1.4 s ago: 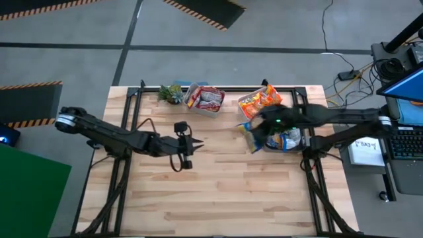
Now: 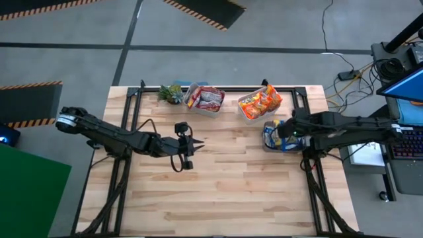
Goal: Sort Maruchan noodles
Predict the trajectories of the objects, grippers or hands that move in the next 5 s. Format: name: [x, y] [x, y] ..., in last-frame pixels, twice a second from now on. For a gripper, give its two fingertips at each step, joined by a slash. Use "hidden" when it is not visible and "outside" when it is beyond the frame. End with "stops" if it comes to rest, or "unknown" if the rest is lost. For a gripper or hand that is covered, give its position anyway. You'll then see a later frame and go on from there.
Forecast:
robot's left gripper: [204, 142]/[204, 144] [203, 142]/[204, 144] [203, 142]/[204, 144] [204, 142]/[204, 144] [204, 142]/[204, 144] [199, 144]/[199, 146] [180, 138]/[180, 140] [174, 134]/[175, 136] [175, 134]/[175, 136] [172, 133]/[173, 135] [169, 130]/[169, 132]
robot's right gripper: [285, 127]/[290, 126] [281, 113]/[284, 112] [275, 120]/[275, 120] [268, 120]/[268, 120] [275, 124]/[275, 124] [271, 121]/[271, 121] [269, 121]/[269, 121] [278, 123]/[278, 123] [271, 119]/[271, 119] [268, 119]/[268, 119] [271, 123]/[271, 123]

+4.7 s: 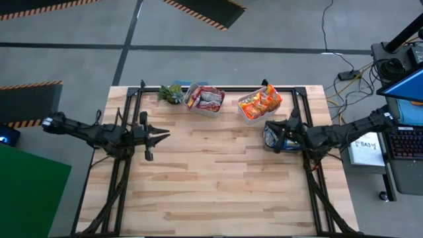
robot's left gripper: [170, 132]/[170, 134] [167, 127]/[168, 129] [167, 127]/[167, 129] [168, 127]/[168, 128] [166, 124]/[167, 125] stops
robot's right gripper: [266, 121]/[266, 121] [276, 122]/[276, 122] [277, 122]/[277, 122] [271, 128]/[271, 128] stops

